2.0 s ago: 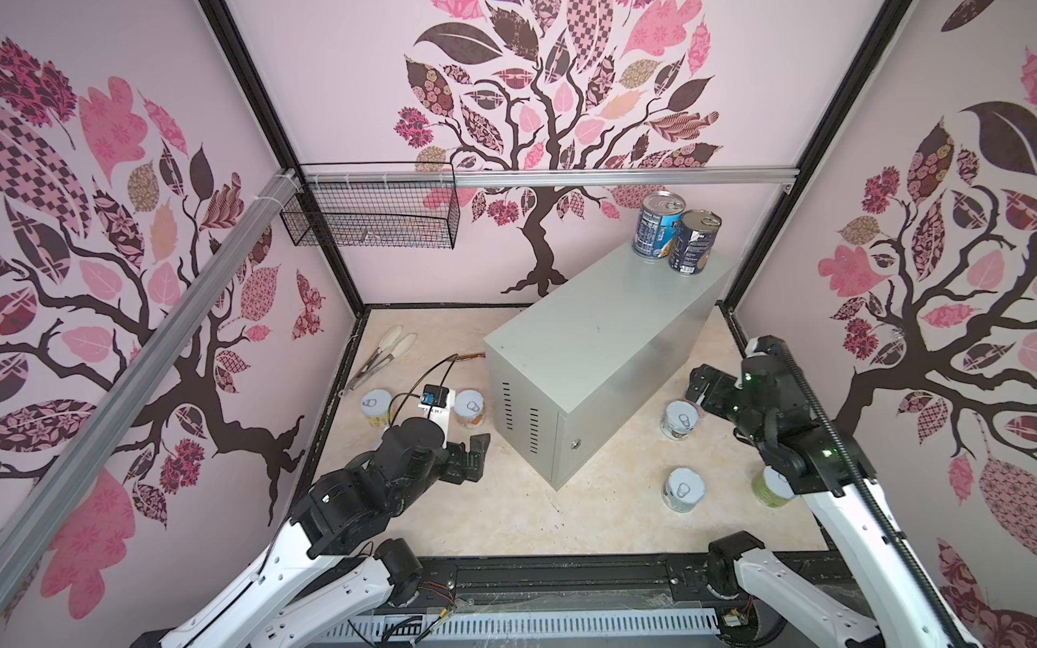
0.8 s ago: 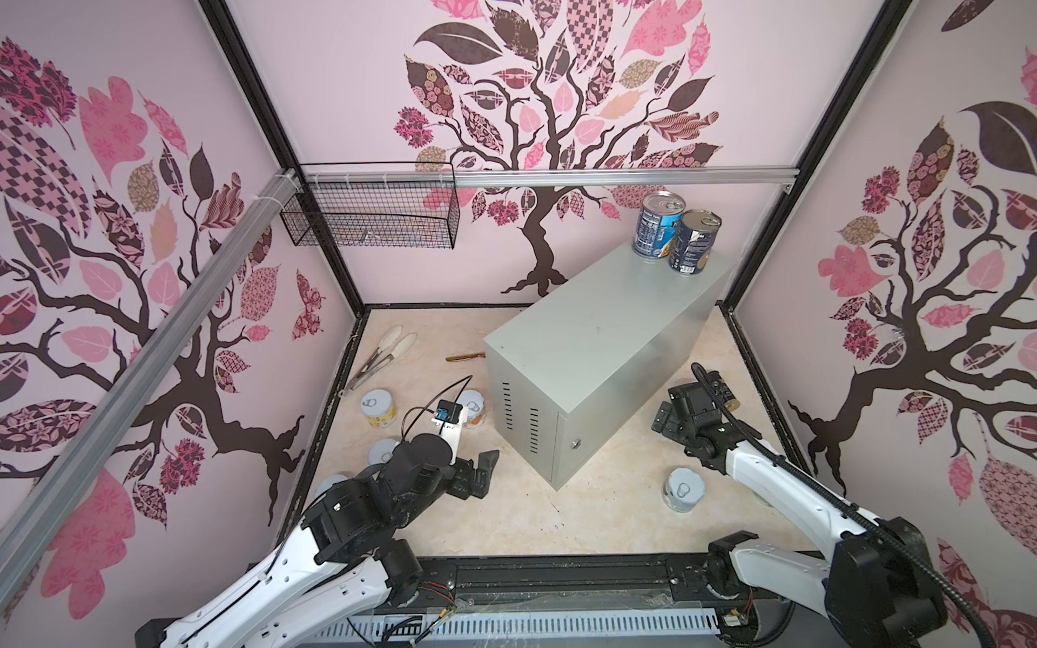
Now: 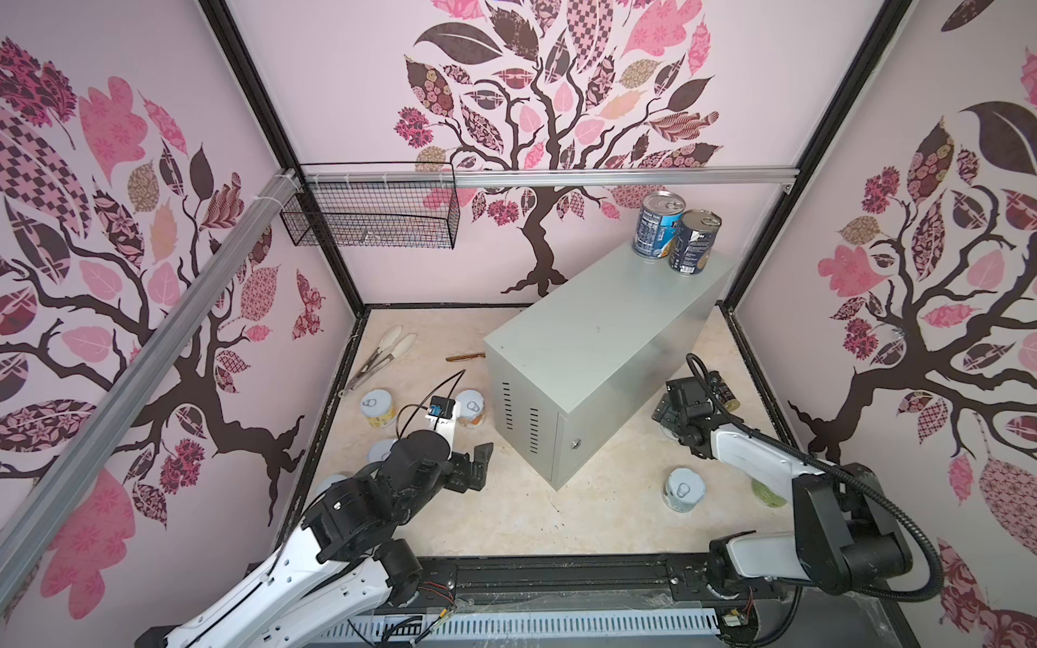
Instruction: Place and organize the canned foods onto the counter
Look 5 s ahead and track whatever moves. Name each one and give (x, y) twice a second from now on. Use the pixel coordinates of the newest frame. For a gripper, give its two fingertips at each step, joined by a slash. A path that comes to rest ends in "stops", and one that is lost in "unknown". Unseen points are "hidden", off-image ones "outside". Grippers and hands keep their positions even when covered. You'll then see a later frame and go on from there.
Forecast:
small white and teal can: (679, 420) hidden hidden hidden (686, 416) (704, 397) (723, 362) (721, 311) (681, 284) (645, 272) (631, 266)
robot's left gripper: (449, 436)/(493, 448) (453, 437)/(496, 446) (453, 438)/(496, 446) (452, 437)/(496, 445) (445, 435)/(490, 443) (439, 432)/(485, 441) (430, 404)/(480, 417) (437, 393)/(486, 408) (450, 393)/(497, 409) (449, 410)/(495, 425) (449, 420)/(494, 435)
robot's right gripper: (667, 407)/(704, 428) (663, 414)/(699, 434) (663, 415)/(693, 430) (663, 419)/(691, 432) (667, 413)/(696, 427) (678, 395)/(708, 408) (693, 359)/(727, 366) (700, 304)/(737, 308) (653, 285)/(688, 286) (617, 271)/(652, 270) (609, 269)/(643, 270)

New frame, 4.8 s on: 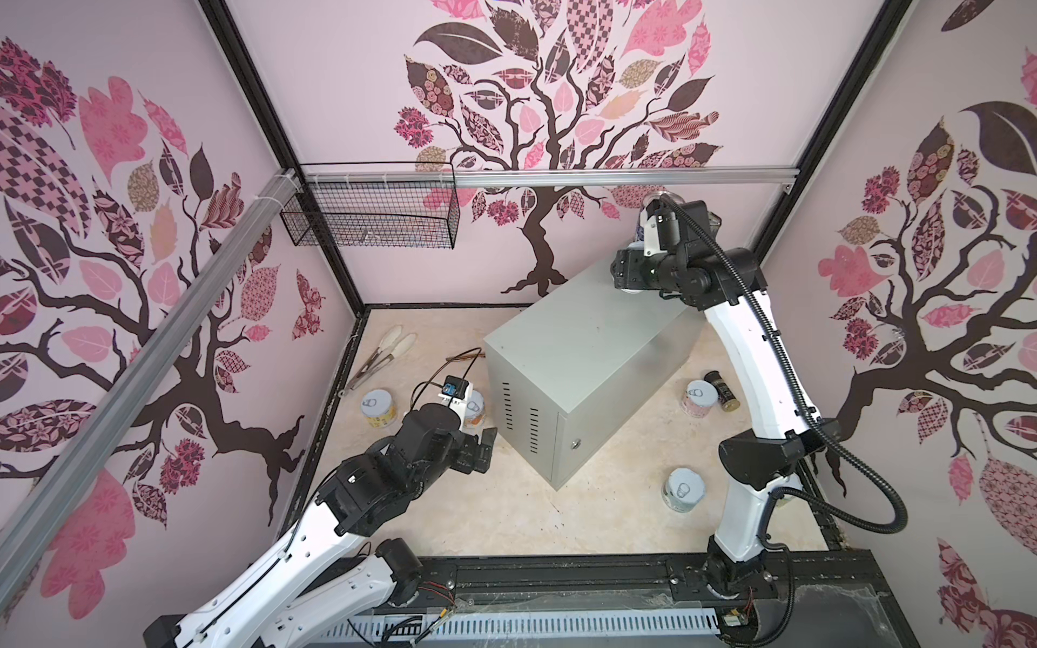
robot's left gripper: (451, 416)/(496, 431) (449, 421)/(494, 436) (450, 420)/(494, 435) (451, 421)/(495, 435) (449, 420)/(494, 435) (449, 420)/(493, 435) (449, 420)/(493, 435) (445, 419)/(490, 432) (436, 415)/(482, 420) (442, 407)/(485, 405) (442, 400)/(482, 396)
robot's right gripper: (613, 267)/(647, 268) (608, 261)/(642, 263) (607, 259)/(645, 261) (601, 256)/(646, 258) (608, 262)/(649, 263) (615, 270)/(638, 273) (609, 265)/(631, 269) (601, 262)/(633, 268) (645, 282)/(692, 287) (677, 380)/(719, 387) (661, 421)/(697, 433)

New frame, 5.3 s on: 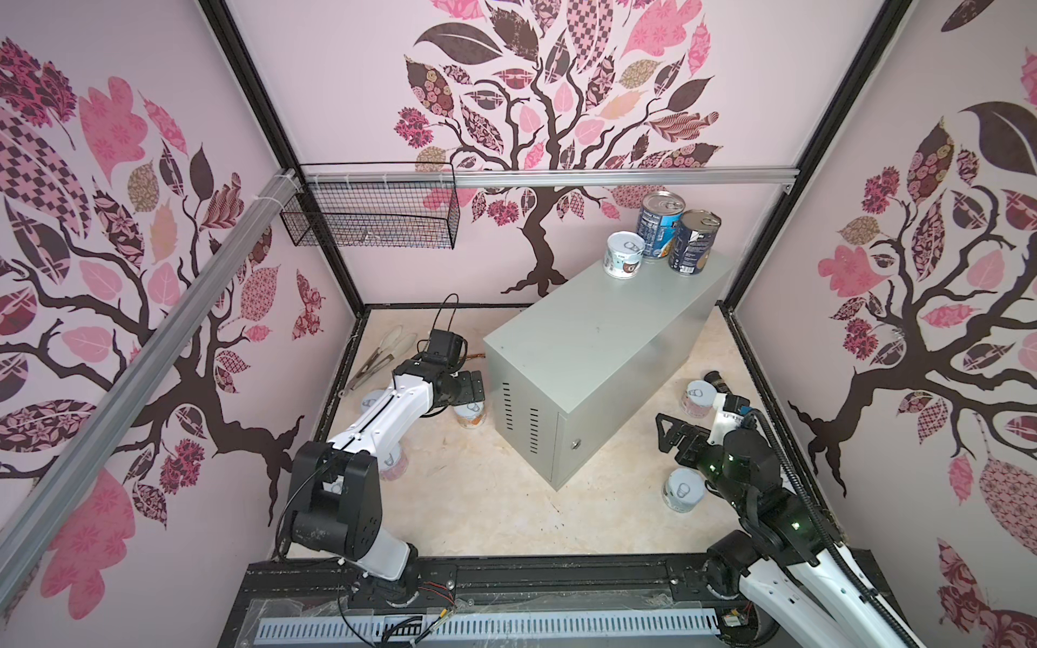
small orange and white can: (468, 408) (468, 408) (468, 408) hidden hidden hidden (455, 352) (519, 334) (581, 334) (609, 330) (609, 328)
robot's left gripper: (440, 397)/(478, 390) (449, 403)/(484, 394) (451, 405)/(484, 397) (454, 412)/(481, 405) (450, 408)/(476, 402) (431, 390)/(461, 383) (435, 344)/(472, 347) (517, 324)/(552, 342) (573, 328)/(604, 348) (588, 317)/(625, 341) (576, 293)/(621, 319)
robot's right gripper: (658, 416)/(693, 428) (657, 419)/(690, 433) (652, 423)/(684, 436) (652, 422)/(684, 434) (651, 423)/(684, 435) (650, 414)/(682, 426) (651, 407)/(685, 417) (653, 403)/(688, 411) (658, 414)/(692, 420) (657, 414)/(692, 420) (676, 388)/(711, 391)

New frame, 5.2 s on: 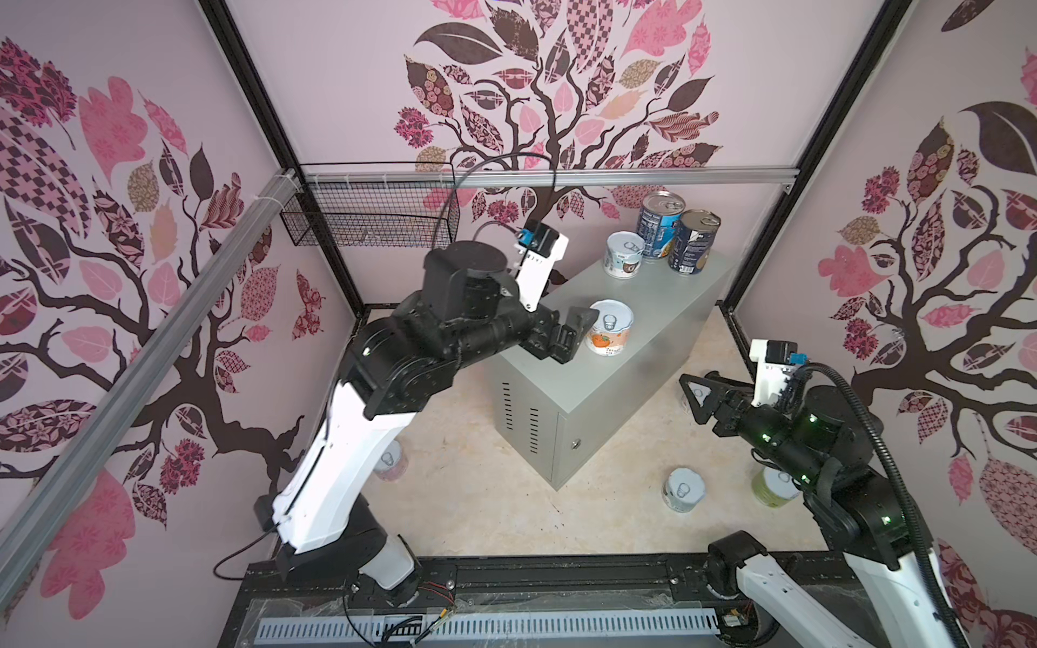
small orange and white can: (609, 327) (609, 327) hidden hidden hidden hidden hidden hidden hidden (663, 269) (663, 269)
robot's left gripper: (543, 284)/(593, 312) (474, 369)/(520, 387) (438, 402)/(485, 416) (441, 412)/(487, 426) (447, 411)/(491, 425) (452, 411)/(496, 425) (451, 411)/(495, 423) (451, 409)/(493, 419) (423, 406)/(470, 411) (401, 406)/(452, 409) (421, 419)/(469, 422)
robot's right gripper: (680, 377)/(707, 378) (631, 386)/(648, 382) (556, 385)/(569, 377) (561, 331)/(572, 327) (583, 307)/(593, 305) (610, 282)/(619, 283) (616, 268)/(623, 269) (608, 264)/(622, 267) (614, 255)/(633, 260) (649, 283)/(671, 284) (668, 372)/(698, 373)

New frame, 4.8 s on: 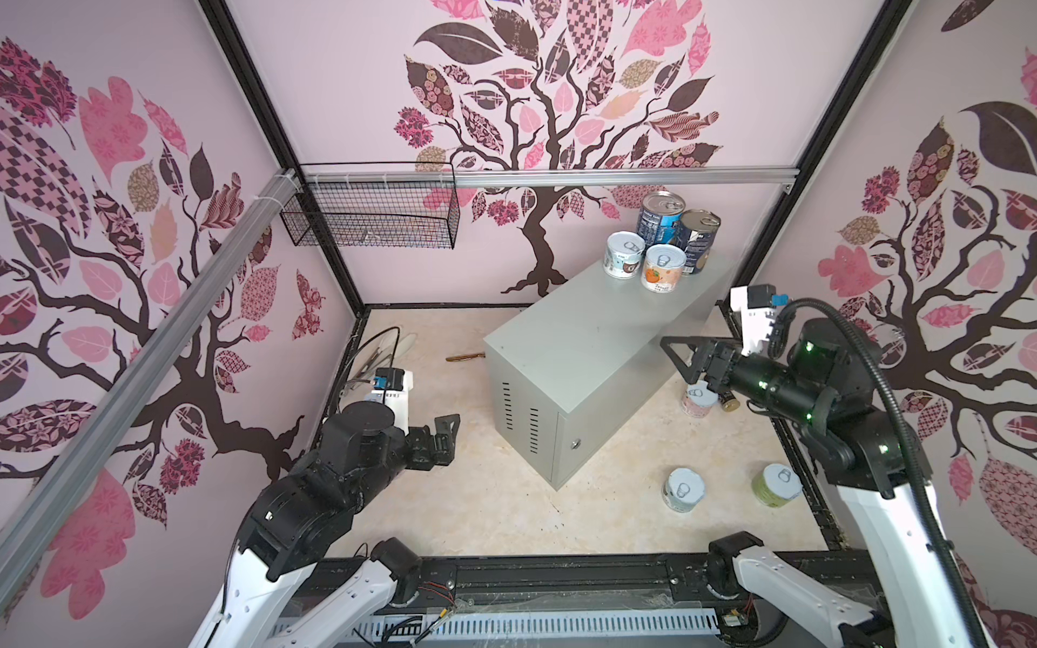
small pale teal can: (684, 489) (684, 489) (684, 489) (684, 489) (684, 489) (664, 484) (653, 479) hidden hidden hidden hidden
robot's left gripper: (411, 415)/(460, 418) (432, 430)/(477, 435) stops
robot's right gripper: (661, 341)/(687, 340) (667, 405)/(704, 411) (668, 422)/(709, 438) (673, 443)/(714, 468) (669, 466)/(708, 495) (646, 460)/(682, 485) (627, 451)/(667, 467) (627, 466)/(669, 476) (622, 473)/(663, 478) stops

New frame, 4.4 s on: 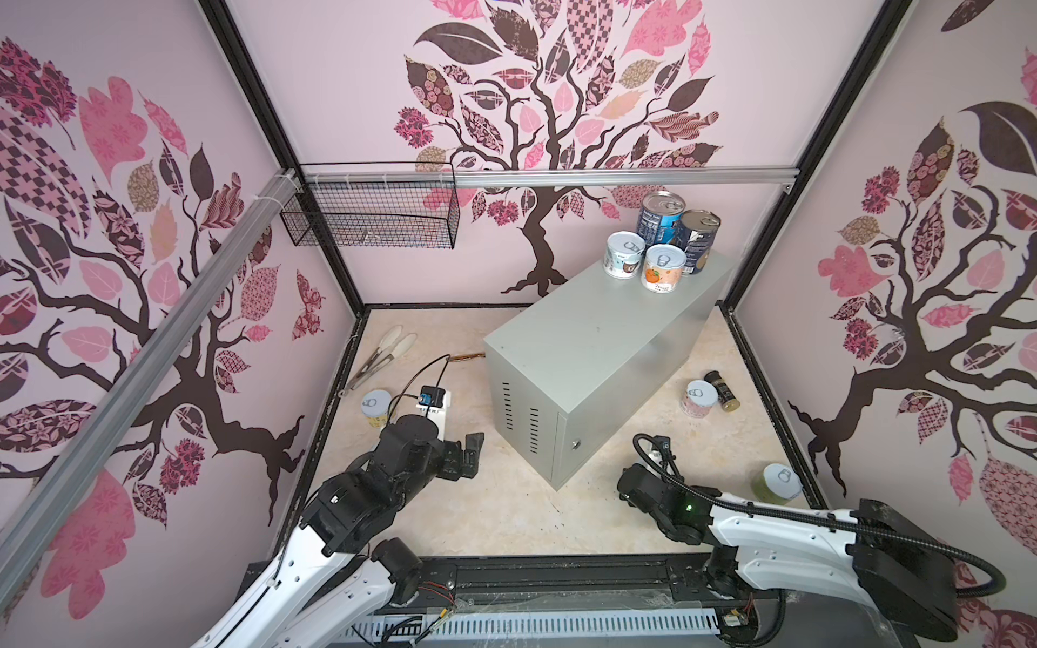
small pale teal can: hidden hidden hidden (646, 452) (662, 439) (687, 418) (678, 363) (635, 293) (603, 267) (591, 268) (592, 269)
robot's left gripper: (439, 428)/(483, 437) (438, 428)/(482, 437) (437, 428)/(482, 437) (436, 430)/(481, 438) (422, 419)/(470, 426) (411, 394)/(463, 406) (412, 387)/(463, 400) (425, 400)/(474, 412) (433, 421)/(478, 430) stops
robot's right gripper: (625, 473)/(660, 478) (624, 474)/(659, 478) (625, 474)/(656, 477) (620, 455)/(651, 456) (634, 440)/(666, 438) (662, 420)/(695, 414) (648, 370)/(684, 359) (603, 306)/(644, 294) (578, 269)/(615, 264) (566, 275)/(600, 271) (575, 272)/(609, 269)

